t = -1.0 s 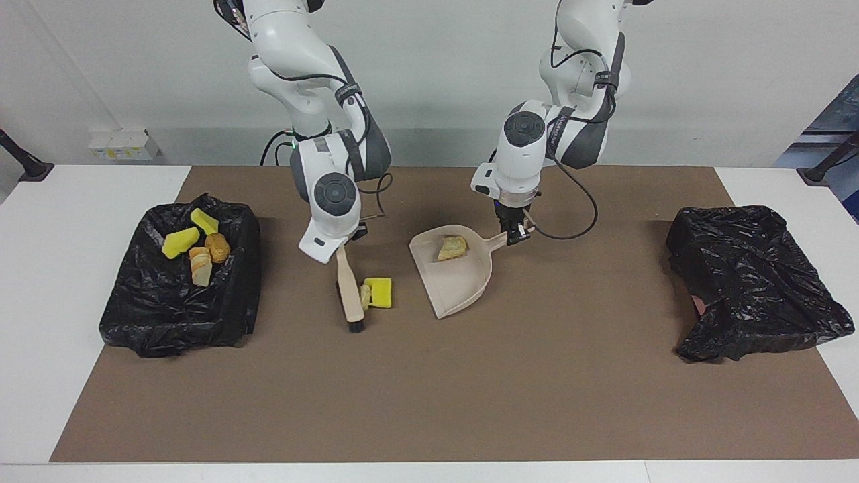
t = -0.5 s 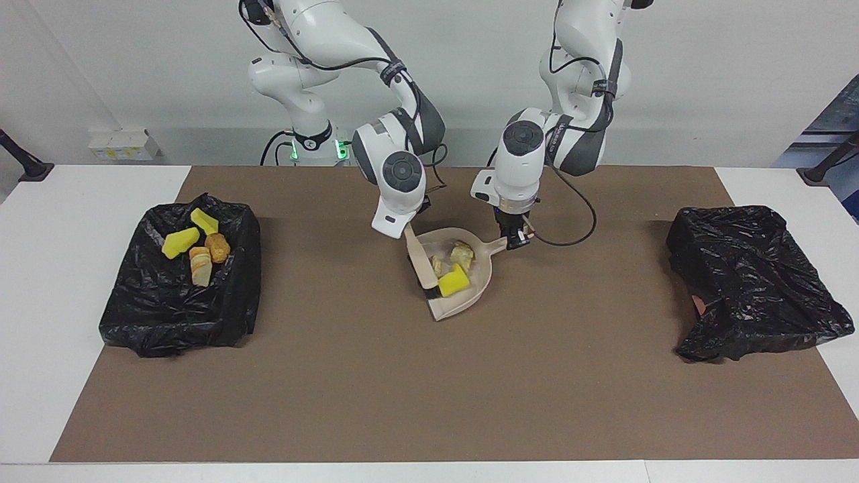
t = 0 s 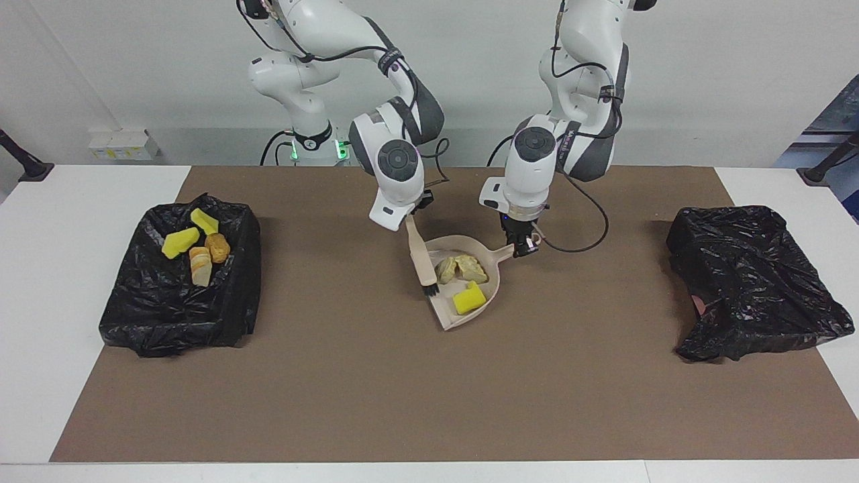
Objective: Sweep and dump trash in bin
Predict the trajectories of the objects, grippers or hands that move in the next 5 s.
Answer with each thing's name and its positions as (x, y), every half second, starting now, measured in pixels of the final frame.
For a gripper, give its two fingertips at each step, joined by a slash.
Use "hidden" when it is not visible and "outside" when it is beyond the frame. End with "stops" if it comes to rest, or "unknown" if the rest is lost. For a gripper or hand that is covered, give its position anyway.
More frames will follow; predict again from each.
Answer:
beige hand brush: (420, 252) (407, 226) (422, 198) (446, 188) stops
beige dustpan: (463, 279) (474, 284) (516, 288) (574, 282) (645, 270) (718, 256) (769, 253) (809, 255) (829, 250) (819, 238) (775, 240)
yellow sponge piece: (468, 299) (482, 306) (521, 312) (579, 308) (650, 296) (722, 281) (772, 279) (797, 285) (792, 295) stops
bread piece: (470, 268) (484, 275) (526, 279) (586, 275) (657, 265) (728, 251) (771, 246) (774, 254) (751, 270) (749, 275) hidden
bread piece: (447, 270) (460, 278) (501, 280) (559, 274) (630, 262) (699, 248) (740, 247) (744, 253) (725, 259) (725, 259) hidden
robot's left gripper: (511, 247)/(517, 256) (523, 253)/(529, 262) (572, 263)/(578, 273) (637, 261)/(643, 272) (716, 254)/(722, 266) (796, 236)/(803, 248) outside outside outside outside (845, 178)/outside
robot's right gripper: (402, 215)/(411, 212) (395, 186)/(405, 185) (416, 161)/(425, 160) (441, 160)/(449, 159) (440, 163)/(449, 163) (429, 179)/(461, 179) (362, 227)/(400, 227) (267, 219)/(307, 226) (217, 165)/(262, 177) (213, 158)/(258, 171) (214, 158)/(259, 171)

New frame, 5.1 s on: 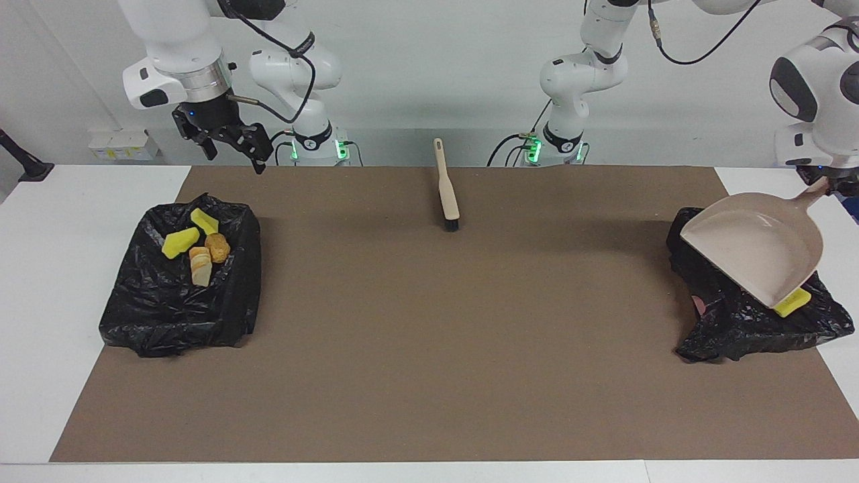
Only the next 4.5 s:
beige dustpan: (758, 243) (671, 255) (590, 271) (511, 286) (457, 288) (452, 292) stops
robot's left gripper: (817, 181)/(832, 190) (698, 192)/(712, 198) (605, 205)/(618, 209) (511, 227)/(524, 230) (454, 234)/(466, 236) (448, 246)/(475, 247) (497, 257)/(533, 254) (586, 260)/(625, 261) (666, 222)/(710, 223) (675, 191)/(719, 189)

